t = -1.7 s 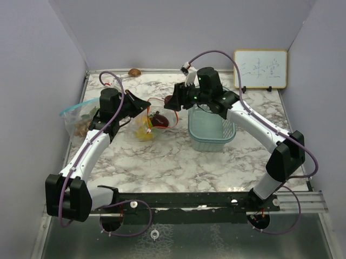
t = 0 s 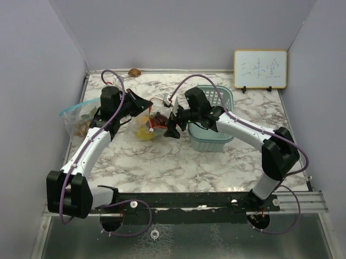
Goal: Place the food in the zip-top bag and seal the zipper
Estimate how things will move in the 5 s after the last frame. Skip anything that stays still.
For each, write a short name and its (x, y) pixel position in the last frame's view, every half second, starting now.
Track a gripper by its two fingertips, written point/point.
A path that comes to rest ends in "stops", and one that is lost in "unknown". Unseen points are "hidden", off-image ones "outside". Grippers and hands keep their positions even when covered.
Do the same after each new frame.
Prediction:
clear zip-top bag with orange zipper: (150, 122) (149, 122) (162, 128) (167, 136) (168, 136) (166, 134) stops
yellow toy fruit: (144, 133) (145, 133) (161, 144) (165, 153) (164, 153) (162, 151) (161, 150) (159, 148) stops
green toy fruit: hidden hidden (176, 135) (178, 143) (177, 144) (176, 143) (175, 143) (174, 142) (173, 141) (173, 142) (173, 144)
dark purple toy eggplant: (158, 120) (159, 118) (168, 122) (165, 134) (164, 135) (163, 134) stops
small round maroon fruit: (155, 122) (154, 122) (158, 137) (159, 146) (157, 146) (156, 143) (156, 141) (154, 139) stops
robot's left gripper: (152, 102)/(152, 102) (152, 103)/(152, 103) (150, 100)/(155, 97) (133, 105)/(146, 103) (142, 123)/(151, 127) (144, 120)/(152, 125) (149, 121)/(153, 123) (151, 120)/(151, 120) (153, 119)/(153, 119) (153, 121)/(153, 121) (152, 122)/(152, 122)
robot's right gripper: (164, 135)/(168, 120) (163, 126)/(163, 125) (162, 107)/(162, 106) (167, 123)/(167, 122) (165, 120)/(166, 119) (165, 120)/(166, 120) (165, 121)/(165, 120) (163, 118)/(165, 112) (150, 118)/(150, 109) (147, 117)/(147, 116) (150, 118)/(150, 117)

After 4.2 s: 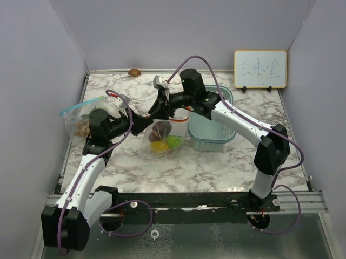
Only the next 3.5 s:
clear zip-top bag with orange zipper: (164, 132) (165, 133) (163, 132) (154, 123) (147, 119) (138, 117) (132, 120) (132, 120)
yellow toy fruit: (159, 146) (159, 147) (158, 146) (149, 136) (141, 132) (133, 133) (131, 135) (131, 135)
green toy fruit: (173, 141) (173, 143) (172, 143) (162, 131) (155, 127) (145, 125) (142, 126) (142, 126)
dark purple toy eggplant: (162, 128) (162, 130) (160, 130) (152, 118) (143, 115) (131, 117) stops
small round maroon fruit: (154, 137) (154, 138) (153, 137) (145, 126) (137, 123) (127, 125) stops
robot's left gripper: (153, 120)/(153, 120) (153, 122)/(153, 122) (150, 120)/(150, 120) (131, 110)/(131, 110) (124, 108)/(124, 108) (108, 98)/(127, 92) (106, 82)/(126, 75) (101, 86)/(120, 76)
robot's right gripper: (148, 118)/(148, 114) (148, 118)/(148, 117) (156, 115)/(156, 114) (175, 103)/(176, 103) (181, 100)/(186, 95) (181, 95)/(198, 86) stops

